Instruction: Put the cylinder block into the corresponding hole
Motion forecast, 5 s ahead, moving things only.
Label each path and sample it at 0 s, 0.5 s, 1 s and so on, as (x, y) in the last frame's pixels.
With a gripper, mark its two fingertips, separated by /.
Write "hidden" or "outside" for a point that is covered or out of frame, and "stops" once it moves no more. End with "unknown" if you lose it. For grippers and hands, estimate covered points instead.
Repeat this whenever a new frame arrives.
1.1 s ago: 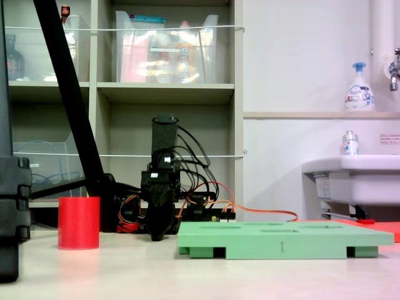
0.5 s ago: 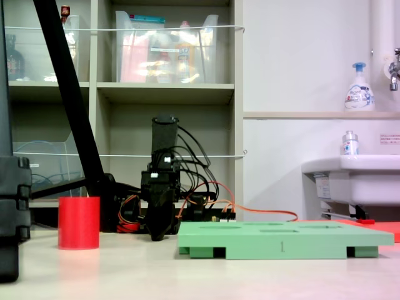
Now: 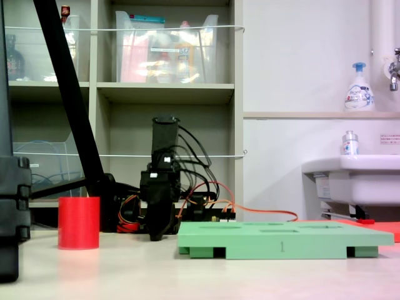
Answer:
red cylinder block: (79, 223) (79, 223) (79, 223) (79, 223) (80, 223) (81, 224) (98, 215) (139, 192) (180, 169) (203, 174) (214, 197)
gripper: (164, 268)/(162, 249) (115, 215)/(134, 178) (118, 244)/(144, 203) (111, 280)/(140, 236) (92, 278)/(122, 227) (72, 278)/(102, 225) (77, 271)/(100, 233) (85, 260)/(109, 222) (159, 197)/(188, 159) (203, 225)/(232, 186) (208, 243)/(239, 205)

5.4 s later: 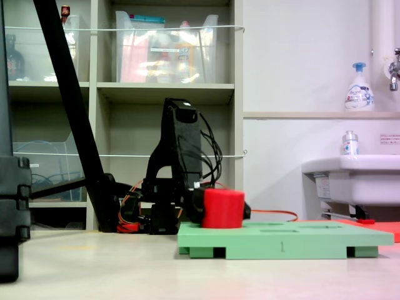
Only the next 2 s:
gripper: (211, 255)/(243, 218) (191, 268)/(234, 219) (174, 221)/(192, 187) (167, 263)/(166, 240) (166, 268)/(165, 249)

